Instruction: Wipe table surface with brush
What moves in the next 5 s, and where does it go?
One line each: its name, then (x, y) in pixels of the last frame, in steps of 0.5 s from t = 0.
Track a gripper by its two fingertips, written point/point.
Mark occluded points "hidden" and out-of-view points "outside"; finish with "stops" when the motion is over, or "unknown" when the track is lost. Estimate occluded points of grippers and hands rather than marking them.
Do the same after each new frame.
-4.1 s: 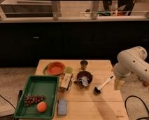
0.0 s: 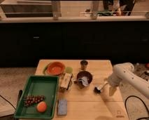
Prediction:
white dish brush with black bristles: (103, 85) (103, 85) (103, 85) (103, 85) (103, 85) (103, 85) (104, 85) (104, 87) (105, 89) (104, 91) (102, 93)
robot's right gripper: (111, 94)/(105, 79) (113, 91)/(105, 77) (112, 89)/(103, 76) (110, 88)/(100, 77) (110, 87)/(100, 76) (111, 88)/(101, 76) (109, 86)/(103, 80) (107, 84)/(107, 83) (108, 86)/(108, 85) (108, 87)/(107, 86) (106, 88)/(105, 87)

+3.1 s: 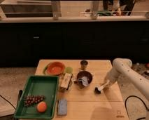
white dish brush with black bristles: (104, 85) (105, 87) (105, 89) (104, 91) (102, 93) (101, 95) (102, 94) (104, 91) (102, 90) (101, 92) (104, 93)
robot's right gripper: (108, 85)/(104, 81) (108, 85)/(107, 84) (108, 86)/(107, 85) (107, 87)/(107, 86) (106, 88)/(105, 87) (105, 90)/(104, 89) (106, 90)/(105, 89) (109, 86)/(109, 85) (106, 84)/(105, 84) (103, 89)/(103, 88) (107, 91)/(106, 90)

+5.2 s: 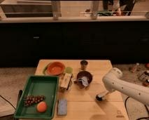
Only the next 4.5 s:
white dish brush with black bristles: (105, 93) (105, 88) (99, 89) (100, 94) (105, 94) (106, 88) (105, 90) (104, 94) (103, 96) (105, 93)
robot's right gripper: (109, 89)/(109, 88) (110, 84)/(109, 84) (103, 85)/(103, 84) (104, 90)/(103, 89) (110, 90)/(110, 89) (111, 84)/(111, 83) (105, 84)/(105, 83) (104, 90)/(103, 90) (108, 92)/(107, 92) (109, 89)/(108, 88)

